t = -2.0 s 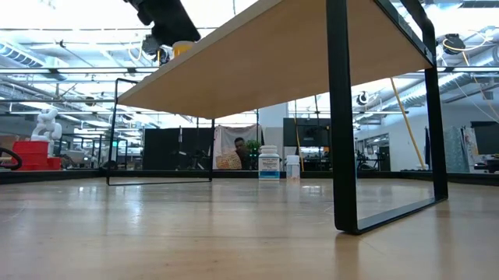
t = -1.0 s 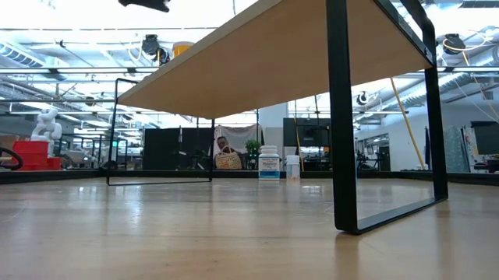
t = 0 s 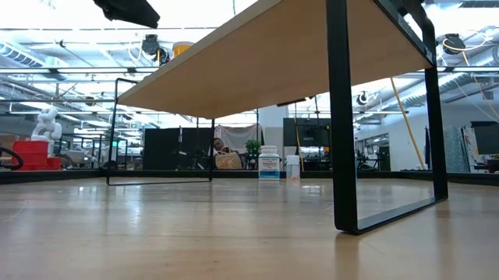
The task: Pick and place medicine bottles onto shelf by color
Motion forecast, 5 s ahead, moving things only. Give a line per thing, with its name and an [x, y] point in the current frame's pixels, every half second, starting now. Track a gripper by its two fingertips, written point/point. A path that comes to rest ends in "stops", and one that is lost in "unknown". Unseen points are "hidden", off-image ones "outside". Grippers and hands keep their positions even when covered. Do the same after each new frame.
large white bottle with blue label: [269, 163] [269, 163] [269, 163] [269, 163] [269, 163] [269, 163] [270, 139] [280, 104] hidden hidden hidden
robot's left gripper: [157, 26]/[159, 19] [160, 40]/[163, 36] [164, 39]/[166, 36] [166, 37]/[168, 34] [166, 37]/[168, 34] [166, 37]/[168, 33] [166, 37]/[168, 34] [166, 36]/[168, 33] [167, 34]/[170, 31] [167, 35]/[170, 30] [172, 45]/[176, 40]
robot's right gripper: [273, 99]/[278, 102] [268, 113]/[273, 117] [267, 129]/[272, 132] [264, 142]/[268, 144] [271, 150]/[273, 152] [269, 150]/[272, 151] [270, 136]/[275, 138] [275, 87]/[281, 91] [282, 54]/[290, 63] [272, 25]/[281, 40] [272, 20]/[281, 35]

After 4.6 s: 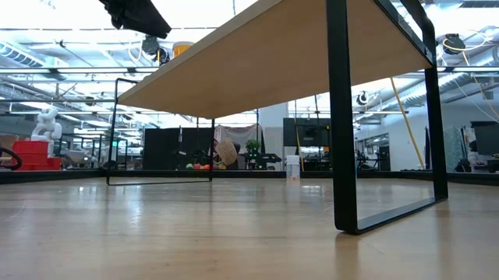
robot's left gripper: [166, 36]/[170, 30] [174, 47]/[177, 43] [176, 41]/[180, 37] stops
robot's right gripper: [272, 23]/[281, 38] [270, 21]/[279, 36] [263, 34]/[272, 48] [270, 40]/[280, 53] [270, 40]/[279, 53] [269, 39]/[279, 53] [267, 36]/[278, 53] [267, 26]/[278, 45] [290, 40]/[297, 52] [295, 63]/[299, 68] [283, 69]/[285, 72]

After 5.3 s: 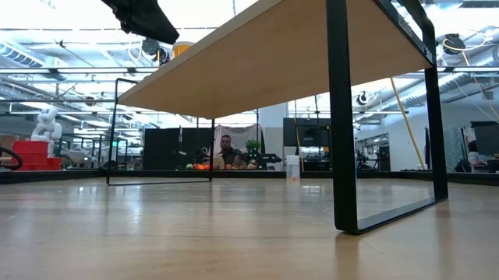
robot's left gripper: [175, 42]/[178, 36] [173, 35]/[175, 28] outside outside outside outside outside outside outside outside outside
robot's right gripper: [282, 68]/[284, 71] [290, 51]/[291, 55] [322, 34]/[322, 38] [326, 29]/[325, 34] [327, 24]/[326, 29] [329, 10]/[328, 17] [330, 11]/[328, 17] [330, 11]/[328, 17] [330, 11]/[328, 17] [330, 11]/[328, 16] [327, 6]/[325, 12]

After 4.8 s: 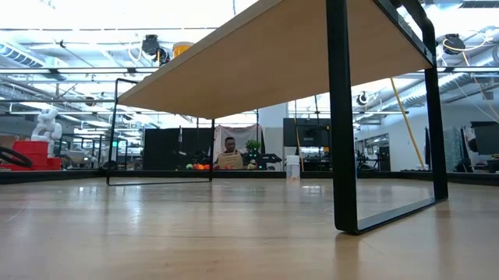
large white bottle with blue label: hidden [184, 0] [194, 4] [211, 10] [216, 13] [219, 5] [219, 4] [220, 14] [216, 24] [215, 28] [216, 29]
robot's left gripper: outside outside [200, 6]/outside [205, 17]/outside [207, 23]/outside [205, 4]/outside outside [211, 19]/outside [208, 35]/[228, 17] [207, 40]/[228, 23] [209, 44]/[230, 27]
robot's right gripper: [327, 6]/[325, 12] [327, 10]/[325, 16] [328, 2]/[325, 8] [323, 9]/[320, 14] [322, 30]/[319, 33] [326, 37]/[323, 40] [325, 39]/[322, 41] [329, 41]/[327, 43] [333, 27]/[331, 30] stops

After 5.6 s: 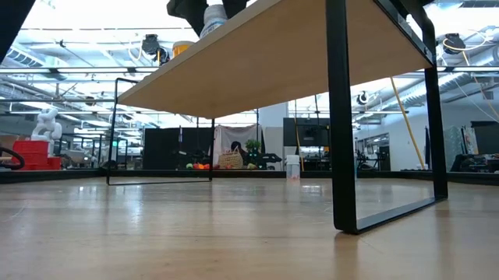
robot's left gripper: [209, 46]/[232, 28] [217, 45]/[244, 23] [213, 34]/[240, 10] outside outside outside outside outside outside outside outside
robot's right gripper: [337, 25]/[334, 27] [337, 25]/[334, 28] [337, 25]/[334, 28] [335, 23]/[332, 26] outside [253, 3]/[253, 8] [239, 20]/[240, 21] [240, 24]/[241, 25] [257, 2]/[257, 4] outside [318, 50]/[319, 51]

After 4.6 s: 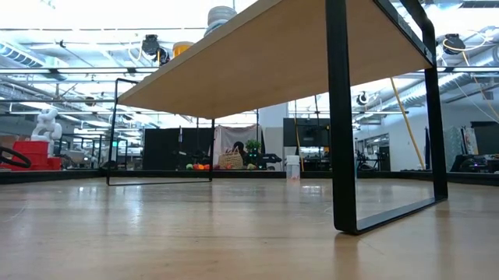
small white bottle: [293, 168] [293, 168] [293, 168] [293, 168] [293, 168] [292, 168] [291, 168] [287, 168] [284, 167] stops
robot's left gripper: outside outside outside [157, 12]/[158, 8] stops
robot's right gripper: outside [318, 63]/[318, 64] [300, 96]/[300, 96] [286, 124]/[290, 126] [286, 136]/[296, 137] [288, 142]/[297, 143] [289, 151]/[297, 151] [289, 151]/[295, 151] [288, 153]/[290, 153] [297, 156]/[297, 156] [298, 139]/[298, 139]

